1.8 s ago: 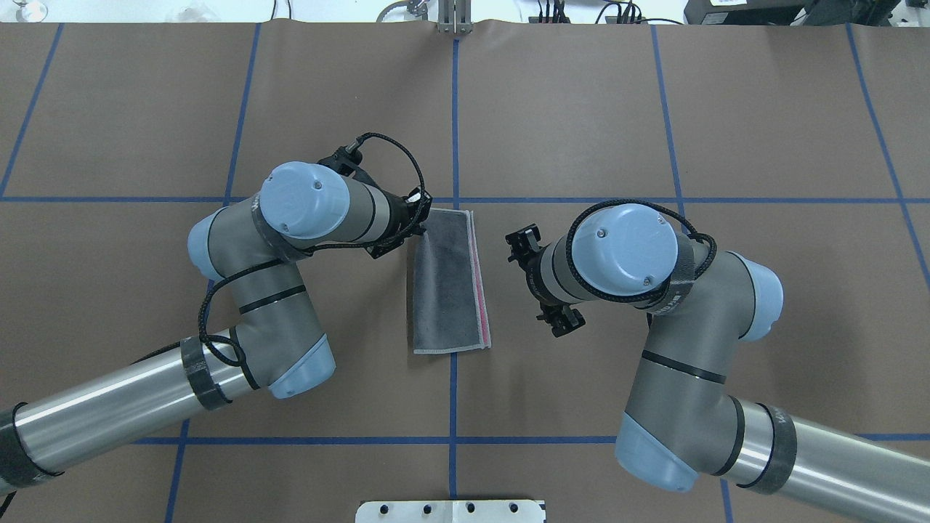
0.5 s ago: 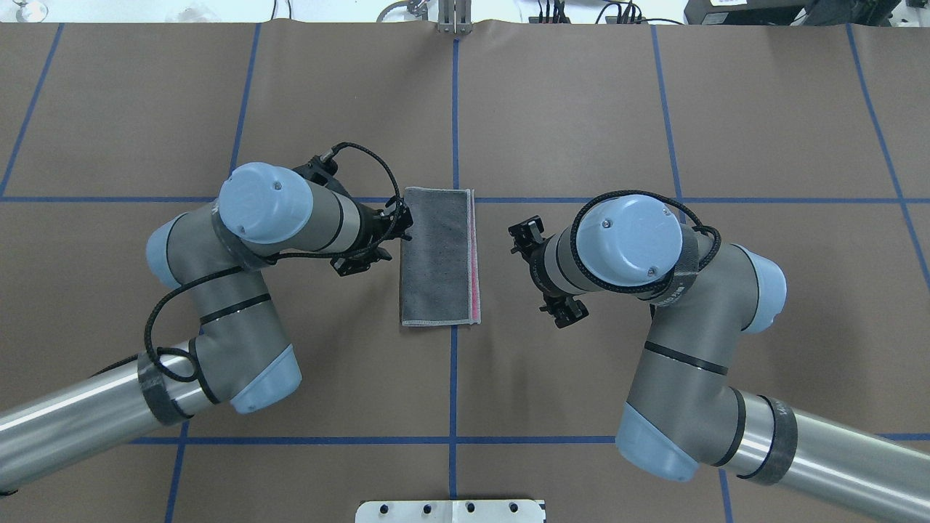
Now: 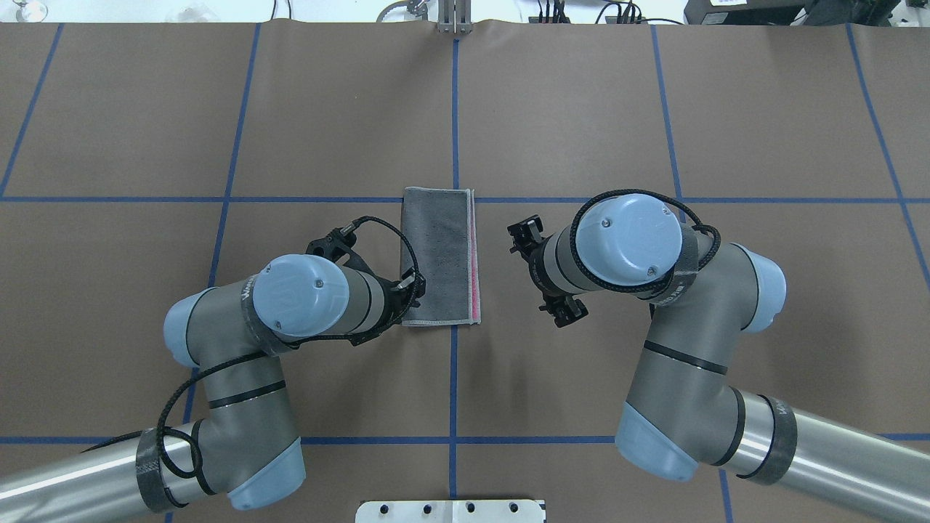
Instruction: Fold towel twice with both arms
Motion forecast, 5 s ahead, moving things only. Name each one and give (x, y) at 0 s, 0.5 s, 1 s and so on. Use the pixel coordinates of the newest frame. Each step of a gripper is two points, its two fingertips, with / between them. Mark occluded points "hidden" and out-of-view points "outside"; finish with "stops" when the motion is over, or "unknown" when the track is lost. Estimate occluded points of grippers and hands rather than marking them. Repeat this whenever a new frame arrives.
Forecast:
grey and pink towel: (440, 257) (440, 257) (440, 257) (440, 257) (441, 257) (441, 272) (440, 294) (439, 316) (436, 326) (433, 330) (429, 334)
robot's left gripper: (399, 318)/(416, 302) (401, 326)/(417, 312) (398, 329)/(417, 312) (402, 327)/(415, 316) (411, 320)/(412, 320) (424, 318)/(425, 317) (444, 353)/(444, 352) (420, 380)/(421, 380) (395, 389)/(395, 389) (381, 393)/(382, 393) (381, 395)/(381, 395)
robot's right gripper: (517, 252)/(544, 304) (517, 252)/(544, 304) (524, 243)/(552, 295) (526, 241)/(554, 292) (526, 241)/(555, 292) (527, 241)/(555, 292) (529, 238)/(557, 289) (532, 234)/(559, 286) (532, 235)/(560, 286) (543, 223)/(572, 274) (557, 207)/(587, 258)

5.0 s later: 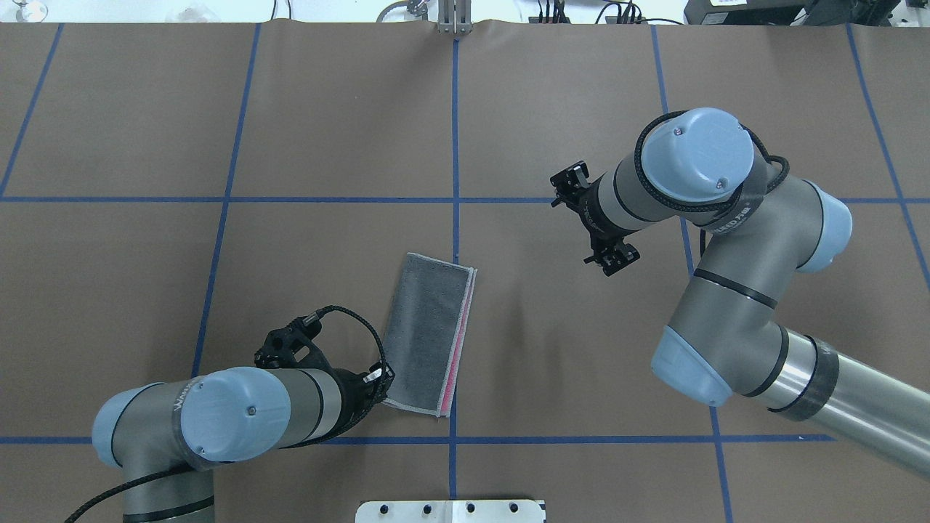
grey and pink towel: (429, 334) (430, 333) (431, 333) (433, 317) (438, 302) (443, 291) (444, 282) (443, 278) stops
robot's left gripper: (381, 395)/(382, 395) (380, 396)/(381, 396) (405, 379)/(405, 379) (421, 325)/(421, 325) (427, 283)/(427, 283) (445, 259)/(446, 258) (449, 241)/(449, 240) (443, 238)/(443, 238) (435, 230)/(436, 229) (415, 237)/(447, 201) (412, 237)/(448, 197)

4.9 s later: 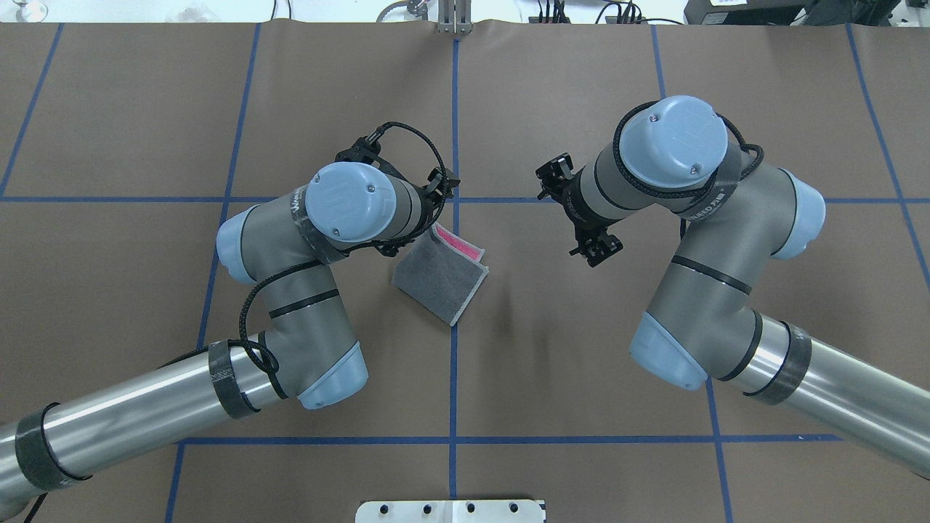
robot's left gripper: (411, 236)/(447, 195) (417, 255)/(453, 217) (410, 269)/(446, 232) (398, 261)/(435, 223) (354, 260)/(393, 219) (319, 261)/(359, 221) (295, 262)/(336, 224) stops
robot's right gripper: (545, 199)/(575, 249) (553, 187)/(582, 238) (555, 184)/(585, 235) (554, 184)/(583, 235) (522, 193)/(552, 244) (468, 198)/(499, 245) (453, 203)/(493, 239) (455, 215)/(492, 239) (460, 223)/(490, 241) (462, 233)/(489, 248) (463, 236)/(485, 247)

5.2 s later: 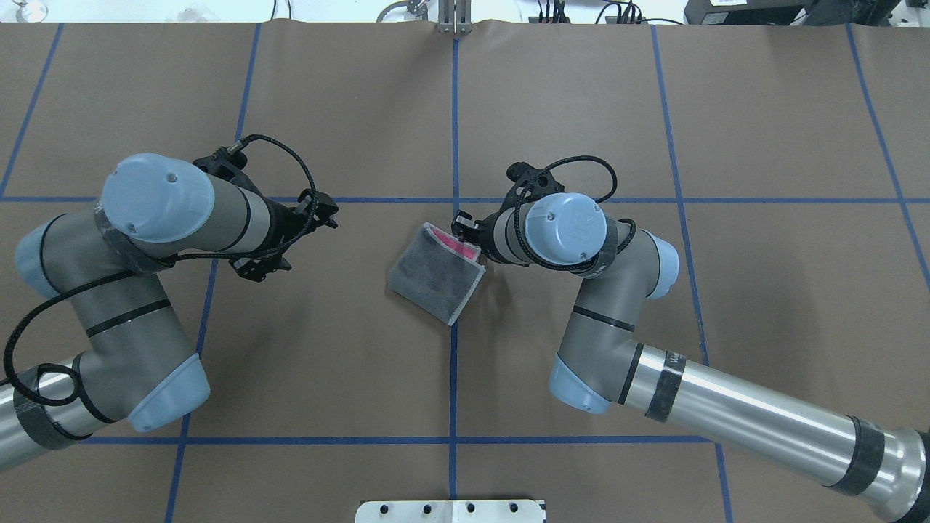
robot's right gripper: (464, 237)/(484, 247) (462, 239)/(483, 250) (468, 243)/(475, 246) (471, 245)/(472, 246) (474, 250)/(475, 251) (474, 260)/(475, 261) (474, 260)/(475, 261) (466, 250)/(490, 262) (465, 253)/(501, 271) (464, 267)/(494, 282) (467, 275)/(494, 289)

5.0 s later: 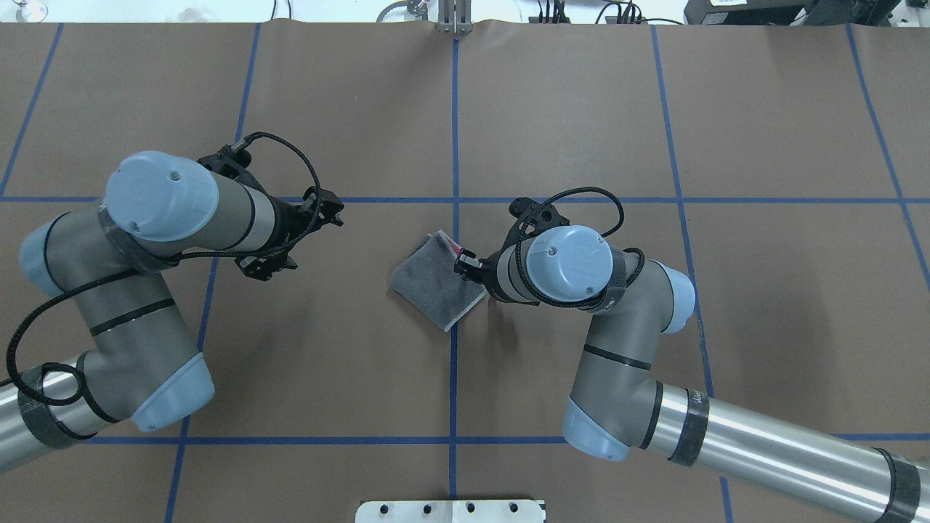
robot's left gripper: (295, 263)/(337, 223) (296, 262)/(338, 223) (297, 262)/(339, 222) (298, 261)/(340, 222) (302, 261)/(343, 221) (303, 260)/(345, 220) (304, 260)/(345, 219) (355, 250)/(392, 207) (396, 238)/(417, 213) (412, 239)/(412, 239) (414, 258)/(414, 258)
robot's right gripper: (468, 276)/(494, 289) (482, 285)/(483, 286) (479, 284)/(480, 284) (479, 269)/(480, 269) (478, 259)/(478, 259) (476, 255)/(476, 255) stops

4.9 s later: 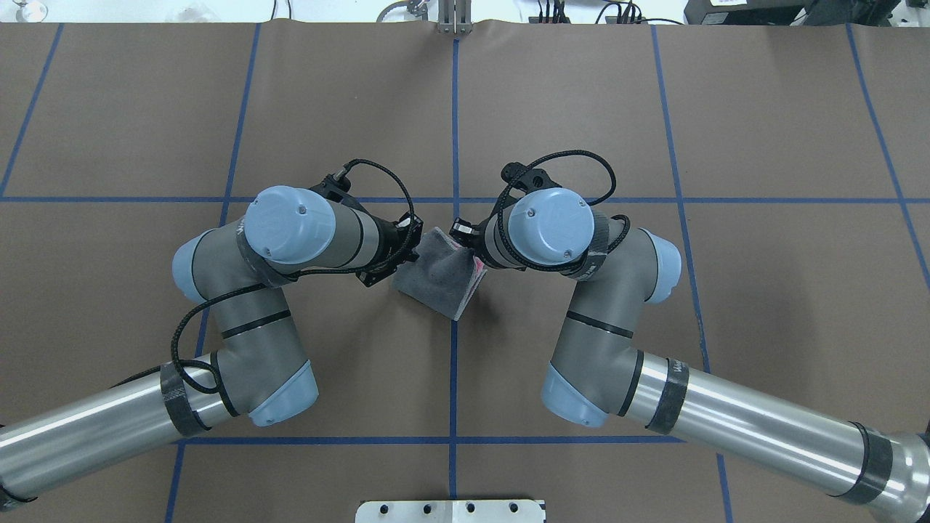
robot's left gripper: (414, 255)/(414, 255) (411, 261)/(411, 261) (396, 267)/(396, 267) (382, 272)/(382, 272) (397, 276)/(397, 276) (404, 276)/(404, 276) (395, 278)/(395, 277) (392, 279)/(393, 279) (393, 279)/(393, 279) (397, 272)/(397, 272) (395, 259)/(395, 259)
robot's right gripper: (476, 250)/(477, 250) (476, 250)/(477, 250) (477, 250)/(477, 250) (477, 250)/(477, 250) (477, 250)/(477, 250) (476, 250)/(477, 250) (477, 250)/(478, 250) (483, 253)/(483, 253) (487, 252)/(493, 255) (480, 227)/(518, 248) (516, 189)/(561, 218)

